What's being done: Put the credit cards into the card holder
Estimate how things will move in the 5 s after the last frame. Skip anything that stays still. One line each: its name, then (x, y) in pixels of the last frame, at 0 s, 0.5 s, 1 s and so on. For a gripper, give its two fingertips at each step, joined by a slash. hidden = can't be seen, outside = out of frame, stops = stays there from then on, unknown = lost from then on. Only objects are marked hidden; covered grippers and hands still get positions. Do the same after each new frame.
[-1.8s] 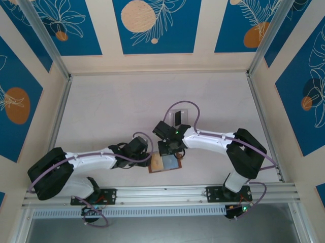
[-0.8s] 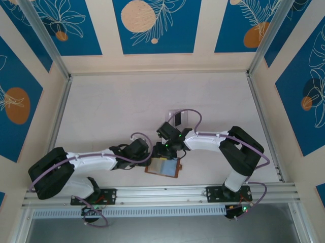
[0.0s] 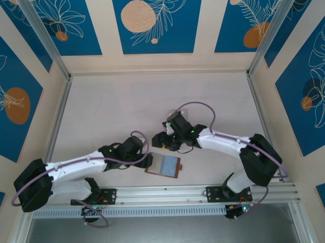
robot's right gripper: (152, 145)/(161, 147) (174, 167)/(175, 167) (174, 158)/(175, 158) (181, 126)/(187, 127) (180, 114)/(185, 115) (178, 119)/(183, 119) (177, 116)/(181, 116) (177, 117)/(182, 117) (175, 117)/(179, 116) (174, 115)/(177, 115) (174, 117)/(175, 117)

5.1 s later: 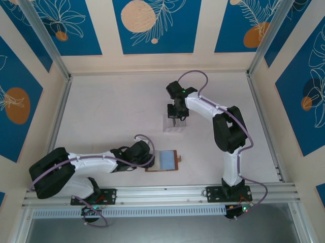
black credit card: (174, 118) (177, 110) (170, 130) (165, 147) (163, 152) (163, 153) (164, 153) (163, 153) (163, 153) (162, 156) (160, 159)
robot's right gripper: (174, 117)/(174, 117) (177, 107)/(177, 107) (169, 139)/(170, 139) (165, 146)/(166, 146) (164, 151)/(164, 151) (165, 151)/(165, 151) (166, 151)/(166, 151) (165, 151)/(165, 151) (164, 151)/(164, 151) (163, 153)/(163, 153) (163, 158)/(163, 158)

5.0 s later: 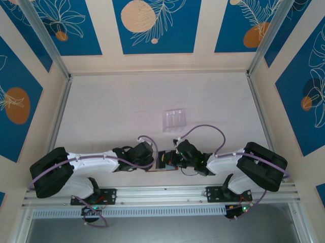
brown leather card holder: (161, 161) (161, 160) (160, 159) (160, 159) (160, 162) (160, 162) (160, 161) (160, 160) (160, 160) (160, 160) (169, 154)
black credit card: (160, 159) (158, 159) (156, 159) (155, 159) (155, 161) (155, 161) (153, 161) (153, 161) (153, 161) (153, 161) (163, 157)
robot's left gripper: (145, 160)/(150, 161) (143, 159)/(149, 161) (142, 159)/(148, 161) (142, 160)/(148, 162) (137, 160)/(145, 162) (138, 159)/(142, 160) (140, 162)/(143, 162) (140, 162)/(143, 162) (140, 162)/(143, 162) (141, 162)/(144, 163) (143, 162)/(146, 163)
robot's right gripper: (163, 158)/(163, 158) (156, 157)/(156, 157) (156, 158)/(156, 158) (155, 158)/(155, 158) (160, 160)/(164, 160) (161, 155)/(161, 155) (159, 158)/(160, 158) (157, 159)/(158, 159) (165, 146)/(174, 145) (178, 152)/(179, 152) (188, 144)/(188, 144)

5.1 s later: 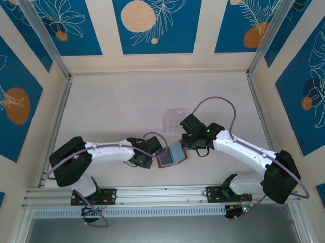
brown leather card holder: (171, 153) (159, 157) (157, 156) (156, 156) (155, 155) (154, 155) (154, 155) (155, 155) (156, 153) stops
black credit card: (165, 156) (156, 159) (154, 158) hidden hidden hidden hidden hidden hidden hidden hidden
robot's left gripper: (143, 162)/(146, 163) (142, 162)/(146, 162) (141, 161)/(146, 161) (128, 162)/(134, 160) (115, 159)/(123, 157) (121, 152)/(130, 151) (135, 145)/(142, 146) (140, 153)/(144, 153) (142, 153)/(145, 153) (141, 154)/(144, 154) (144, 149)/(148, 149)
robot's right gripper: (187, 144)/(188, 144) (162, 145)/(162, 145) (151, 148)/(151, 148) (144, 154)/(146, 154) (135, 151)/(143, 152) (164, 140)/(168, 141) (152, 158)/(156, 157) (152, 156)/(157, 155) (153, 153)/(160, 152) (161, 149)/(169, 149) (157, 153)/(166, 152)

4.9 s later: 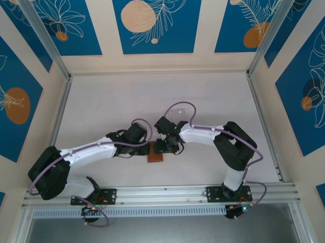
brown leather card holder: (155, 152) (154, 152) (153, 150) (188, 146) (178, 151) (169, 152) stops
robot's left gripper: (143, 149)/(147, 149) (143, 152)/(147, 152) (143, 152)/(147, 152) (133, 155)/(142, 155) (122, 154)/(132, 154) (132, 148)/(139, 149) (159, 146)/(164, 147) (162, 149)/(166, 151) stops
robot's right gripper: (158, 153)/(166, 152) (156, 152)/(165, 151) (152, 151)/(156, 151) (188, 142)/(190, 142) (175, 153)/(180, 151) (172, 138)/(181, 138) (180, 143)/(186, 145) (181, 146)/(184, 147) (181, 147)/(182, 147) (179, 147)/(180, 147) (171, 151)/(171, 151)

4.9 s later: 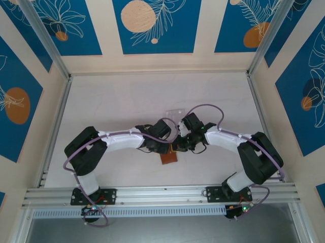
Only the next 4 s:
robot's left gripper: (162, 149)/(166, 150) (162, 149)/(166, 150) (162, 149)/(166, 150) (162, 149)/(166, 150) (161, 150)/(165, 151) (158, 149)/(164, 150) (115, 121)/(134, 120) (86, 125)/(104, 122) (92, 117)/(110, 116)
robot's right gripper: (172, 150)/(173, 150) (171, 151)/(171, 151) (171, 151)/(172, 151) (171, 152)/(171, 152) (170, 153)/(170, 153) (170, 153)/(172, 153) (174, 123)/(192, 124) (212, 123)/(230, 126) (208, 113)/(225, 115)

